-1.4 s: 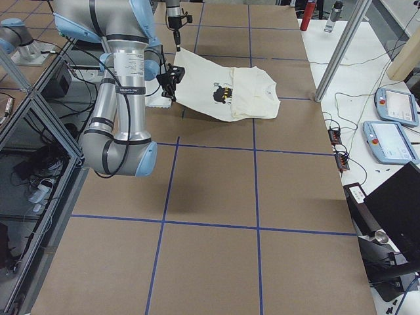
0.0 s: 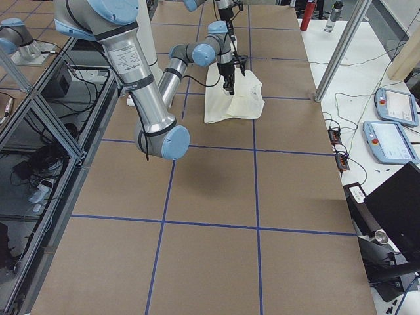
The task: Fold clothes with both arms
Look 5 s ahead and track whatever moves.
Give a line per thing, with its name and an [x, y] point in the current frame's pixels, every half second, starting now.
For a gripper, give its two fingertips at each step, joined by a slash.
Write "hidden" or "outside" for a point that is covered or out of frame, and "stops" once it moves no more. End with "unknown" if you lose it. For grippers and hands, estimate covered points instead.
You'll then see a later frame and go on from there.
cream printed shirt: [232, 93] [234, 93] [235, 93] [237, 93] [237, 93] [237, 93] [237, 93] [237, 93] [241, 90] [247, 84] [253, 78]
robot's left gripper: [233, 41]/[233, 41] [249, 52]/[249, 52] [255, 60]/[255, 60] [255, 61]/[255, 62] [252, 60]/[252, 64] [234, 59]/[233, 65] [221, 64]/[221, 68] [218, 66]/[218, 69] [215, 69]/[215, 69] [224, 58]/[224, 58] [259, 52]/[259, 52]
robot's right gripper: [232, 95]/[232, 95] [250, 103]/[250, 103] [256, 112]/[256, 112] [259, 114]/[259, 114] [260, 110]/[259, 116] [257, 100]/[255, 112] stops

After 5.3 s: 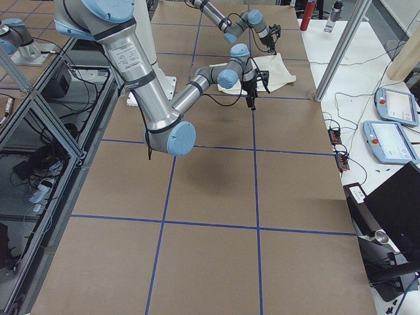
cream printed shirt: [256, 75] [257, 75] [257, 76] [258, 76] [258, 76] [258, 76] [258, 76] [254, 81] [250, 88] [248, 90] [246, 92]
robot's left gripper: [275, 55]/[275, 55] [285, 55]/[285, 57] [276, 48]/[273, 53] [276, 43]/[272, 50] [277, 40]/[273, 47] [276, 40]/[273, 47] [276, 40]/[273, 47] [276, 39]/[273, 46] [276, 40]/[273, 47] [276, 40]/[273, 47] [262, 37]/[257, 42]
robot's right gripper: [256, 99]/[254, 110] [254, 96]/[252, 108] [254, 85]/[250, 96] [253, 83]/[249, 91] [248, 87]/[246, 91] [245, 90]/[243, 93] [244, 91]/[243, 92] [243, 92]/[243, 92] [234, 104]/[234, 105] [229, 105]/[228, 107] [222, 91]/[220, 101]

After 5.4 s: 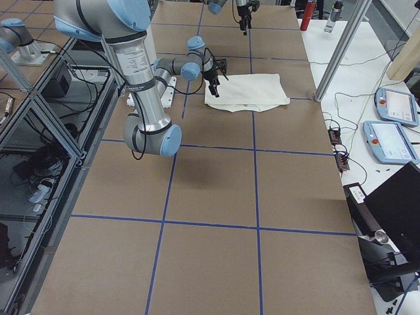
robot's right gripper: [219, 86]/[218, 97] [210, 90]/[213, 99] [208, 94]/[213, 99] [206, 96]/[210, 100] [207, 98]/[209, 100] [208, 98]/[209, 98] [209, 99]/[210, 100] [207, 106]/[208, 107] [208, 100]/[210, 108] [211, 102]/[214, 111] [213, 105]/[216, 113]

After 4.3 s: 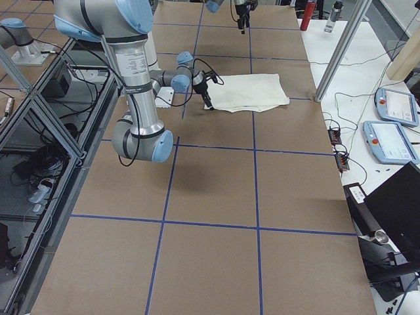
robot's left gripper: [247, 28]/[243, 34] [247, 28]/[243, 35] [247, 28]/[243, 35] [247, 28]/[243, 35] [247, 29]/[243, 35] [234, 39]/[233, 43] [219, 52]/[223, 53] [212, 67]/[217, 67] [206, 74]/[210, 74] [205, 78]/[209, 79] [205, 78]/[209, 79]
robot's right gripper: [210, 101]/[213, 110] [211, 104]/[215, 111] [215, 108]/[219, 115] [221, 115]/[226, 122] [229, 108]/[232, 117] [230, 99]/[230, 112] [227, 99]/[225, 115] stops

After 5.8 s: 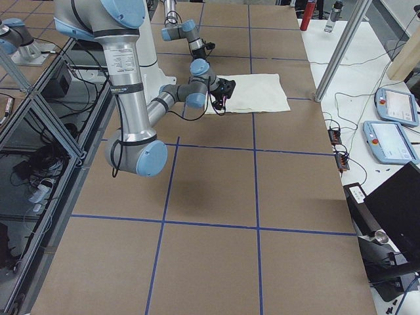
cream printed shirt: [245, 94] [245, 94] [245, 94] [245, 94] [245, 94] [246, 94] [246, 93] [246, 93] [243, 93] [239, 94] [231, 96]
robot's left gripper: [209, 78]/[209, 78] [210, 77]/[210, 77] [210, 77]/[210, 77] [210, 77]/[211, 77] [210, 77]/[211, 77] [210, 77]/[211, 77] [210, 77]/[211, 77] [210, 77]/[211, 77] [211, 73]/[211, 73] [205, 59]/[205, 59] [200, 50]/[200, 50]
robot's right gripper: [230, 95]/[225, 109] [222, 93]/[215, 104] [219, 96]/[211, 104] [218, 99]/[209, 108] [217, 101]/[209, 109] [216, 101]/[208, 109] [216, 102]/[209, 108] [214, 103]/[212, 105] [215, 94]/[215, 95] [200, 79]/[199, 80] [189, 77]/[188, 77]

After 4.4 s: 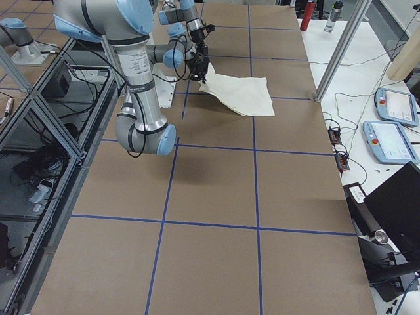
cream printed shirt: [241, 93] [233, 96] [224, 98] [221, 101] [222, 102] stops
robot's left gripper: [207, 63]/[207, 63] [200, 49]/[200, 49] [208, 58]/[208, 58] [222, 64]/[222, 64] [234, 69]/[234, 70] [237, 75]/[238, 75] [238, 76]/[238, 77] [237, 71]/[238, 76] [241, 57]/[241, 63] stops
robot's right gripper: [205, 82]/[204, 83] [188, 75]/[187, 76] [199, 84]/[199, 85] [217, 95]/[216, 96] [225, 104]/[224, 105] [228, 108]/[228, 108] [231, 110]/[231, 111] [235, 103]/[230, 110] [225, 95]/[220, 106] [222, 100]/[221, 109] [233, 105]/[232, 113]

